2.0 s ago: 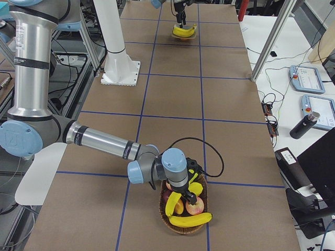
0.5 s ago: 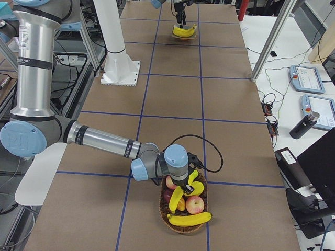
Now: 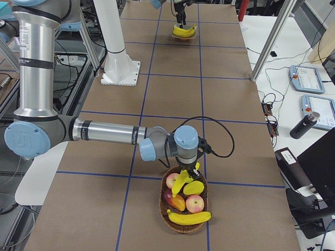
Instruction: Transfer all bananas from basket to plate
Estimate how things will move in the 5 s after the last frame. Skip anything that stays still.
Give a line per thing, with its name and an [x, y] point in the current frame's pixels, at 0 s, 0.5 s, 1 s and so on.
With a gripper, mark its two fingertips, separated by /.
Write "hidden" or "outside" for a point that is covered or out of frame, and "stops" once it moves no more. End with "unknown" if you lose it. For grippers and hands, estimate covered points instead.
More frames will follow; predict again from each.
slender yellow banana: [184, 178] [193, 151] [202, 124] [210, 97] [207, 68] [201, 52] [196, 37] [192, 30] [190, 29] [188, 28] [187, 28]
robot's left gripper: [184, 27]/[181, 30] [184, 27]/[181, 30] [184, 28]/[181, 31] [185, 28]/[182, 31] [189, 30]/[187, 31] [188, 31]/[186, 29] [184, 33]/[181, 30] [181, 34]/[177, 30] [180, 35]/[176, 31] stops
robot's right gripper: [186, 168]/[192, 174] [199, 149]/[204, 155] [212, 126]/[216, 132] [213, 93]/[215, 99] [209, 65]/[209, 70] [201, 43]/[200, 49] [196, 34]/[195, 40] [192, 28]/[191, 34] [188, 26]/[188, 32] [187, 24]/[187, 31] [188, 19]/[188, 33]

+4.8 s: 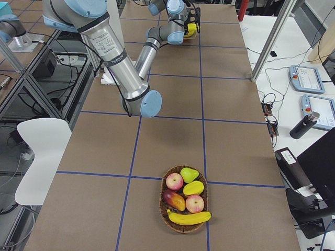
robot's left gripper: [178, 35]/[176, 33] [178, 36]/[176, 34] [178, 39]/[177, 38] [181, 37]/[181, 37] [184, 34]/[184, 36] [184, 32]/[183, 35] [180, 34]/[179, 38] [182, 29]/[178, 37] [184, 27]/[181, 34] stops
robot's right gripper: [187, 22]/[187, 32] [191, 19]/[191, 34] [201, 37]/[201, 51] [210, 63]/[210, 76] [211, 86]/[214, 99] [211, 95]/[215, 108] [212, 96]/[216, 110] [213, 99]/[218, 114] [211, 128]/[219, 143] [205, 167]/[214, 185] [208, 185]/[216, 204]

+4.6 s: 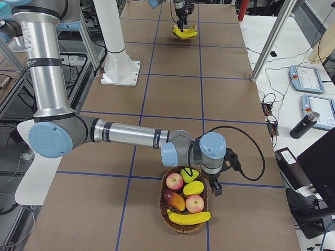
robot's right gripper: [205, 172]/[214, 191] [209, 190]/[216, 209] [208, 202]/[210, 223] [208, 203]/[208, 223] [208, 206]/[208, 225] [208, 206]/[209, 223] [206, 211]/[207, 226] [205, 215]/[206, 230] [205, 219]/[205, 226] [206, 218]/[207, 224] [207, 219]/[208, 225]

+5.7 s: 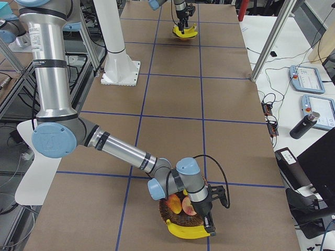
large yellow banana: [189, 232] [198, 231] [213, 211] [228, 188] [244, 166] [232, 129] [217, 90] [203, 58] [194, 49] [186, 42] [182, 40]
robot's left gripper: [186, 29]/[182, 36] [186, 29]/[182, 36] [186, 29]/[182, 36] [186, 29]/[182, 36] [186, 29]/[183, 35] [187, 29]/[185, 35] [189, 30]/[188, 34] [189, 31]/[190, 31] [184, 35]/[186, 34] [182, 36]/[183, 35] [180, 37]/[181, 36]
robot's right gripper: [213, 229]/[214, 235] [223, 229]/[224, 235] [240, 221]/[241, 226] [263, 201]/[263, 207] [270, 164]/[270, 169] [262, 122]/[261, 126] [240, 81]/[238, 86] [220, 58]/[218, 63] [208, 47]/[207, 51] [200, 41]/[199, 45] [196, 37]/[195, 42]

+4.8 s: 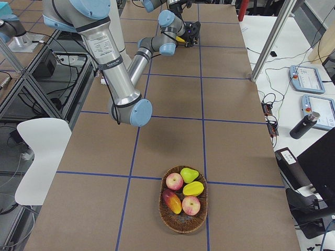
large yellow banana: [183, 40] [182, 39] [182, 39] [181, 38] [182, 37] [182, 36] [182, 34] [187, 27] [189, 24] stops
robot's left gripper: [181, 37]/[182, 35] [179, 38]/[180, 37] [178, 40]/[178, 39] [177, 40]/[177, 39] [177, 41]/[177, 40] [178, 42]/[178, 42] [180, 35]/[179, 36] [186, 27]/[183, 29] [192, 21]/[188, 23] [195, 23]/[191, 25] [190, 27]/[186, 28]
robot's right gripper: [197, 38]/[196, 43] [195, 35]/[194, 40] [194, 35]/[193, 40] [194, 33]/[193, 40] [194, 27]/[192, 42] [202, 45]/[201, 59] [213, 71]/[213, 85] [219, 102]/[223, 116] [218, 130]/[225, 145] [216, 143]/[224, 159] [216, 144]/[224, 160]

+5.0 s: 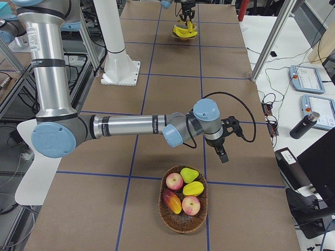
robot's left gripper: [190, 27]/[186, 28] [189, 27]/[185, 28] [189, 26]/[184, 28] [195, 15]/[189, 18] outside outside outside outside outside outside outside
robot's right gripper: [216, 144]/[224, 160] [217, 144]/[225, 160] [216, 144]/[224, 160] [214, 146]/[222, 162] [211, 152]/[217, 169] [209, 154]/[215, 172] [205, 159]/[211, 178] [204, 162]/[208, 181] stops

